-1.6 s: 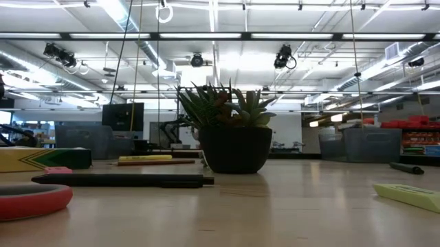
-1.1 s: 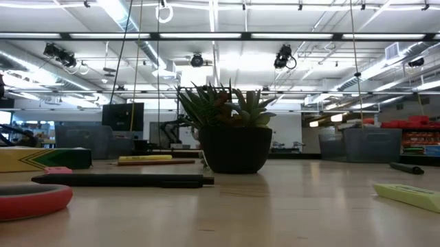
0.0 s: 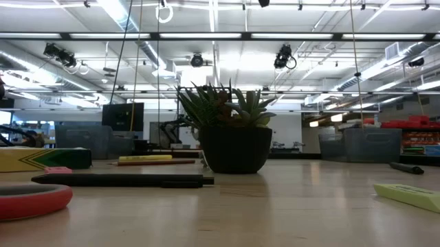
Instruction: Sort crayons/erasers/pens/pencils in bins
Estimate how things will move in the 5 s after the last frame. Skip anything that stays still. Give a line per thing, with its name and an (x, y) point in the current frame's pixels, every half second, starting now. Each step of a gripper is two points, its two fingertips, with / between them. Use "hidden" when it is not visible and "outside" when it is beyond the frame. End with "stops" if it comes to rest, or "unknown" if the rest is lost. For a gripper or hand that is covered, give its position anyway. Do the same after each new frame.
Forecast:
pink pen: hidden hidden (107, 97) (106, 112) hidden hidden hidden hidden hidden hidden hidden
robot's left gripper: outside (122, 64)/(123, 64) (112, 99)/(114, 99) (111, 120)/(113, 120) (108, 126)/(111, 127) (108, 120)/(118, 120) (148, 90)/(155, 82) (138, 121)/(145, 114) (129, 155)/(140, 148) (128, 165)/(139, 163) (136, 167)/(139, 168)

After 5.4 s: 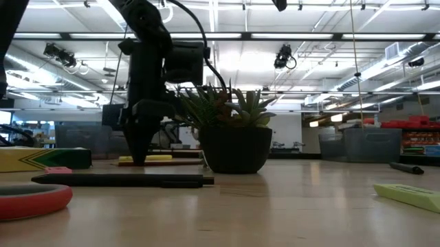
brown pencil: (158, 163) (162, 163) (162, 163) (162, 163) (162, 163) (162, 163) (162, 163) (162, 163) (162, 163) (167, 158) (173, 146)
robot's left gripper: (135, 174)/(136, 174) (144, 161)/(145, 161) (150, 138)/(150, 138) (126, 140)/(128, 138) (116, 153)/(117, 151) (114, 168)/(115, 168) (117, 169)/(118, 169) (119, 167)/(120, 167) (122, 167)/(122, 167) (126, 167)/(126, 167) (141, 154)/(142, 154)
robot's right gripper: outside outside outside outside outside outside outside/(243, 0) outside/(243, 1) outside/(243, 1) outside/(243, 1) (258, 12)/(261, 23)

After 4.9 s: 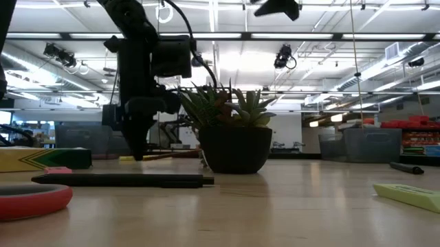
brown pencil: (171, 154) (179, 115) (144, 99) (115, 108) (109, 115) (104, 119) hidden hidden hidden hidden hidden
robot's left gripper: (138, 158)/(138, 158) (152, 118)/(152, 118) (118, 104)/(118, 104) (89, 108)/(89, 108) (85, 113)/(85, 113) (81, 116)/(81, 116) (76, 117)/(84, 118) (90, 111)/(101, 111) (138, 91)/(143, 81) (152, 65)/(150, 49) (139, 42)/(129, 20)
robot's right gripper: (252, 3)/(256, 16) (262, 19)/(265, 29) (262, 18)/(266, 29) (262, 19)/(266, 29) (261, 19)/(265, 29) (261, 19)/(265, 29) (261, 19)/(265, 29) (261, 19)/(265, 29) (276, 30)/(283, 41) (295, 10)/(300, 33) (302, 34)/(313, 55)

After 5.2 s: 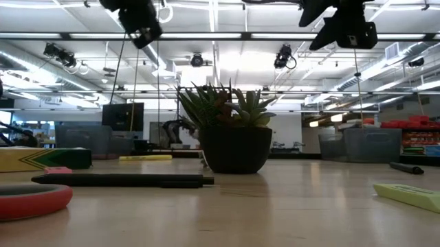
yellow and green crayon box: (42, 159) (42, 159) (42, 159) (42, 159) (42, 159) (42, 159) (42, 159) (43, 160) (65, 148) (115, 116) (161, 85)
robot's left gripper: (159, 23)/(150, 2) (157, 41)/(157, 25) (65, 98)/(72, 94) (71, 102)/(76, 98) (48, 129)/(53, 123) (43, 142)/(47, 136) (51, 145)/(55, 140) (48, 156)/(52, 153) (55, 158)/(57, 157) (88, 135)/(88, 135) (167, 78)/(167, 77)
robot's right gripper: (303, 27)/(312, 49) outside outside/(318, 7) outside/(315, 11) outside/(315, 11) outside/(315, 11) outside/(315, 11) outside/(315, 11) outside/(314, 12) (306, 4)/(311, 16) outside

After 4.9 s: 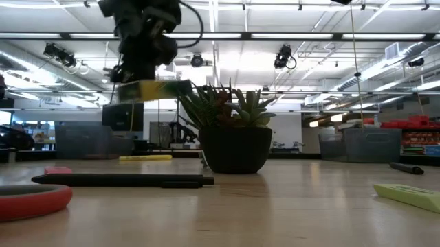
yellow and green crayon box: (155, 91) (183, 62) (210, 33) (229, 12) (233, 7) (236, 7) (246, 4) (322, 8) hidden hidden hidden
robot's left gripper: (154, 87)/(154, 87) (197, 44)/(197, 43) (213, 28)/(213, 27) (221, 15)/(221, 15) (224, 10)/(224, 9) (224, 11)/(225, 9) (218, 13)/(221, 5) (200, 18)/(202, 10) stops
robot's right gripper: outside outside/(275, 15) outside/(253, 19) outside/(249, 21) outside/(247, 18) (238, 3)/(243, 12) outside/(252, 7) outside/(339, 2) outside outside outside

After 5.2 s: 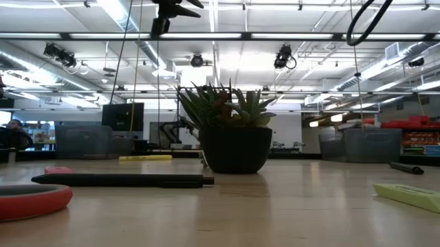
robot's left gripper: (200, 16)/(203, 8) (201, 11)/(204, 2) (201, 11)/(204, 2) (201, 11)/(204, 3) (201, 11)/(204, 3) (164, 15)/(165, 5) outside (19, 19)/outside outside outside (17, 160)/outside

